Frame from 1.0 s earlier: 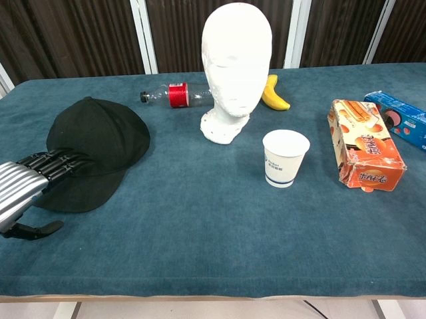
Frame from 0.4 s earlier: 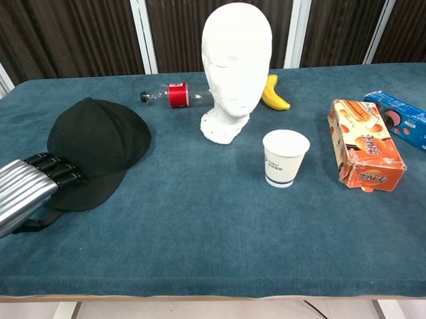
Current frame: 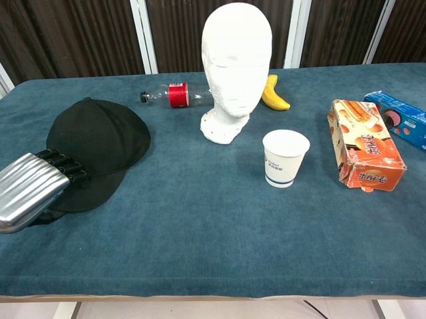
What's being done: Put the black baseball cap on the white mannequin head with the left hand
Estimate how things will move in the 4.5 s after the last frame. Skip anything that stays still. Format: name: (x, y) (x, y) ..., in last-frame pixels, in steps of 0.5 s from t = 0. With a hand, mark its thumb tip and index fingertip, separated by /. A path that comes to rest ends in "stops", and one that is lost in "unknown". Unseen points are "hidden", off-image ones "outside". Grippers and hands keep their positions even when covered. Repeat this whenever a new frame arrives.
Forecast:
black baseball cap: (95, 154) (99, 128) (77, 43) hidden hidden (244, 12) (235, 40) (230, 49) stops
left robot hand: (71, 204)/(89, 179) (70, 170)/(77, 144) (31, 80)/(23, 57) outside outside (201, 38)/(214, 12) (194, 77)/(216, 39) (170, 98)/(207, 28) (113, 131)/(136, 59) outside

